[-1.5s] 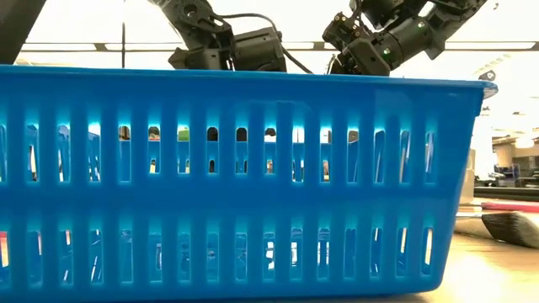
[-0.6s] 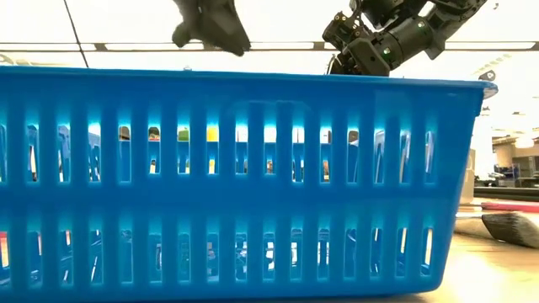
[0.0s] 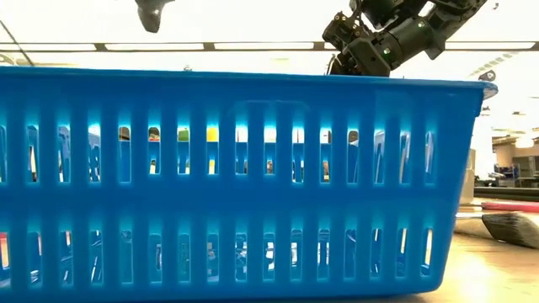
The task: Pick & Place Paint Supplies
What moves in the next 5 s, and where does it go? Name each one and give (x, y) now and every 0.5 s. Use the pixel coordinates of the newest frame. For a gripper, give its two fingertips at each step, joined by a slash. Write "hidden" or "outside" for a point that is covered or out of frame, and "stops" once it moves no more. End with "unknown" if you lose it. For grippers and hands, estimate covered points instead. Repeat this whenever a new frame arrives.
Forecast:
robot's left gripper: outside outside outside outside outside (143, 29)/(137, 19) (140, 39)/(133, 30) (127, 69)/(119, 63) stops
robot's right gripper: (302, 104)/(301, 104) (302, 104)/(301, 104) (302, 104)/(301, 104) (302, 104)/(301, 104) (302, 104)/(301, 104) (302, 104)/(301, 105) (302, 104)/(301, 104) (301, 102)/(300, 102) (303, 139)/(299, 138) (285, 158)/(282, 157) (282, 182)/(279, 180)

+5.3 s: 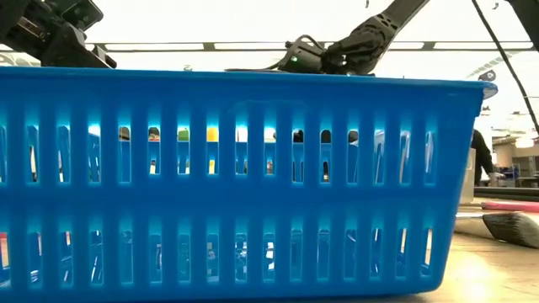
robot's right gripper: (289, 191)/(281, 187) (291, 192)/(283, 188) (290, 206)/(283, 203) (289, 211)/(285, 209) (287, 211)/(286, 210) (288, 211)/(287, 211) (285, 176)/(285, 176) (299, 122)/(298, 122) (349, 105)/(349, 106) (402, 135)/(403, 135) (418, 163)/(419, 163)

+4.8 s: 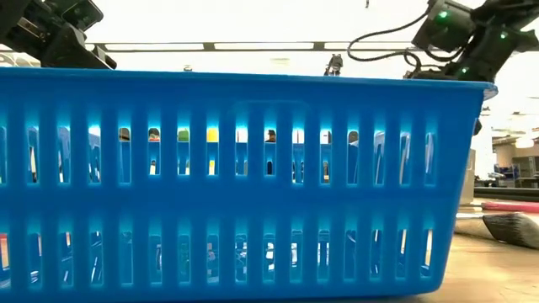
robot's right gripper: (415, 152)/(415, 153) (422, 174)/(423, 174) (418, 181)/(422, 182) (413, 172)/(417, 173) (386, 109)/(389, 115) (386, 88)/(389, 98) (384, 114)/(391, 122) (372, 158)/(382, 163) (386, 183)/(398, 187) (382, 194)/(393, 198) (381, 195)/(393, 198)

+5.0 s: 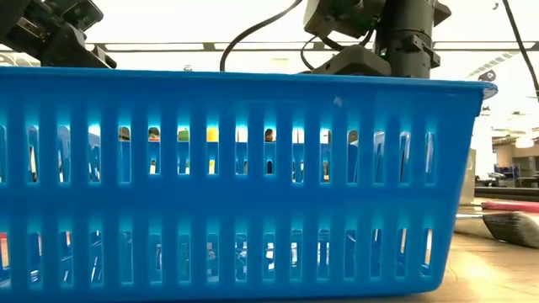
black-handled brush with silver ferrule: (465, 223) (465, 223) (465, 223) (465, 223) (465, 223) (464, 224) (462, 225) (462, 226) (456, 237) stops
robot's right gripper: (381, 195)/(393, 198) (379, 194)/(389, 198) (380, 195)/(391, 199) (369, 192)/(386, 199) (377, 201)/(398, 208) (386, 210)/(407, 215) (394, 213)/(406, 215) (397, 215)/(397, 215) (394, 210)/(394, 210) (405, 163)/(405, 163) (445, 152)/(445, 152)

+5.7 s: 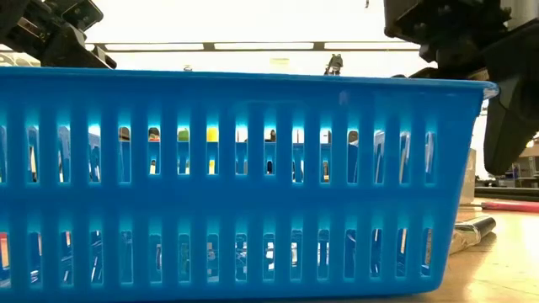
black-handled brush with silver ferrule: (456, 237) (456, 237) (456, 237) (453, 237) (450, 237) (437, 234) (418, 230) (398, 226) (385, 220) (399, 230) (399, 230)
blue slotted plastic basket: (236, 183) (236, 183) (236, 183) (236, 183) (236, 183) (211, 184) (168, 185) (126, 187) (118, 187) stops
robot's right gripper: (491, 174)/(449, 178) (497, 206)/(454, 207) (498, 217)/(456, 216) (501, 231)/(460, 229) (481, 230)/(445, 226) (464, 228)/(460, 228) (471, 229)/(457, 228) (471, 230)/(457, 228) (459, 212)/(446, 212) (436, 178)/(426, 179) (405, 157)/(397, 159)

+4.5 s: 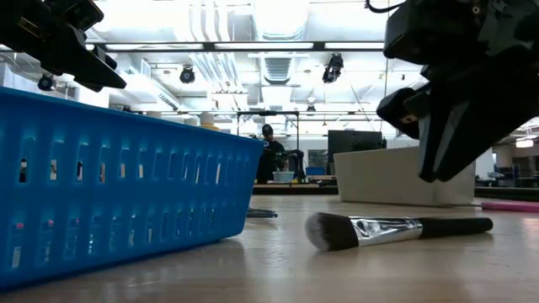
robot's right gripper: (436, 178)/(426, 179) (405, 157)/(397, 159) (388, 173)/(381, 175) (398, 158)/(376, 165) (387, 191)/(364, 195) (396, 222)/(371, 220) (400, 252)/(373, 244) (393, 255)/(388, 253) (397, 257)/(389, 255) stops

